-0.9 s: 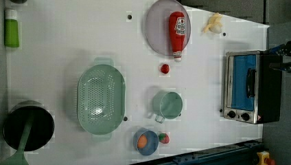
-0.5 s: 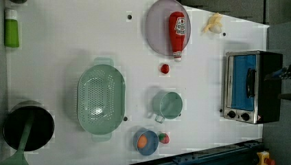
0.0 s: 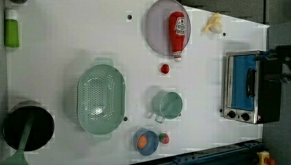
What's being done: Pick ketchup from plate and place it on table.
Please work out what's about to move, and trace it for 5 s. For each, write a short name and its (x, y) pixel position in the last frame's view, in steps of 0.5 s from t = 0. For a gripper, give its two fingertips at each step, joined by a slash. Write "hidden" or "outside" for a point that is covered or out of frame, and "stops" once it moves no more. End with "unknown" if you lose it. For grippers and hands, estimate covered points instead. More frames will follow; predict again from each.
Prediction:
red ketchup bottle: (177, 35) (177, 35) (177, 35) (177, 35) (178, 35) (179, 35) (181, 34) (202, 35) (235, 43) (253, 65) (228, 84)
black robot gripper: (255, 58)/(265, 77) (216, 59)/(229, 71) (189, 56)/(204, 62) (182, 41)/(197, 46) (173, 37)/(188, 41) (168, 35)/(183, 39) (172, 31)/(186, 35) (192, 32)/(207, 36) (223, 38)/(239, 43) (242, 58)/(258, 63) (221, 76)/(236, 81)

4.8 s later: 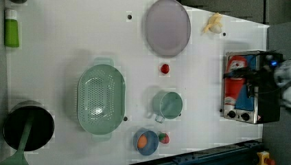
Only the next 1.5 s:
red ketchup bottle: (235, 82) (219, 86) (203, 90) (189, 93)
black robot gripper: (223, 76)/(239, 80) (216, 76)/(232, 81) (210, 75)/(224, 82) (204, 75)/(217, 83)

